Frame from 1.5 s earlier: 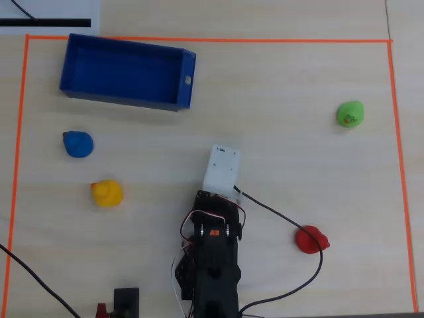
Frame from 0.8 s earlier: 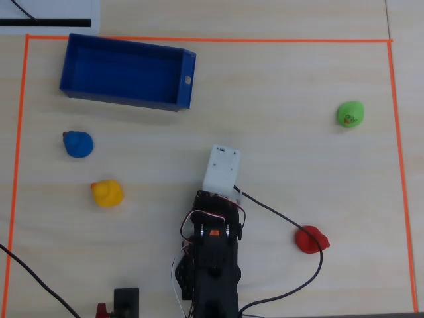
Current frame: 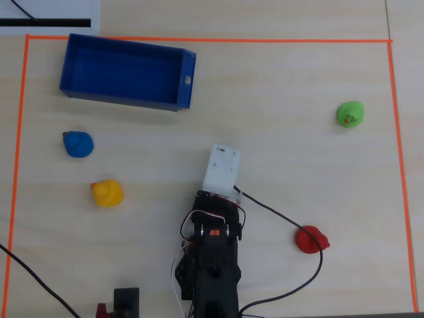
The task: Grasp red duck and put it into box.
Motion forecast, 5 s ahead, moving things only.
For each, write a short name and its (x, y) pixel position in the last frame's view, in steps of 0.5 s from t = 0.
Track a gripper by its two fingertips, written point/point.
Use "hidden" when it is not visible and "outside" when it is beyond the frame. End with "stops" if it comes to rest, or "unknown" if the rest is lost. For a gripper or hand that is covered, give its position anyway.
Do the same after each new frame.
gripper: (213, 197)/(211, 196) (212, 196)/(210, 196) (212, 196)/(210, 196) (231, 182)/(228, 180) (300, 164)/(292, 155) (343, 211)/(328, 184) (368, 230)/(352, 198) (367, 229)/(351, 196) (366, 254)/(352, 220) (335, 264)/(322, 231) (322, 267)/(310, 234)

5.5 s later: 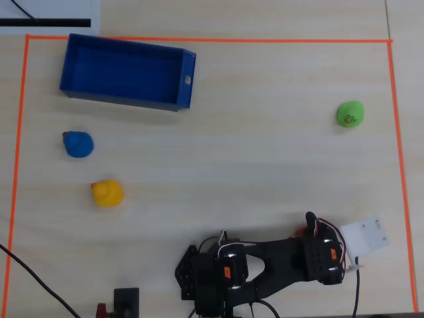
gripper: (323, 252)/(311, 219) (326, 249)/(314, 217) (322, 250)/(309, 219) (317, 253)/(304, 223) (315, 256)/(310, 244) (322, 245)/(320, 238) (307, 157)/(304, 151) (228, 102)/(224, 96) (166, 70)/(161, 65) (130, 78)/(124, 74) (140, 74)/(116, 58)

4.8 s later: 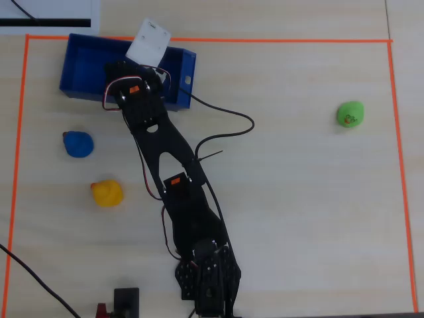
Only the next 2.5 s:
gripper: (131, 77)/(113, 66) (180, 74)/(171, 67) (212, 140)/(212, 140) (212, 181)/(212, 181) (212, 194)/(212, 194) (213, 196)/(213, 196)

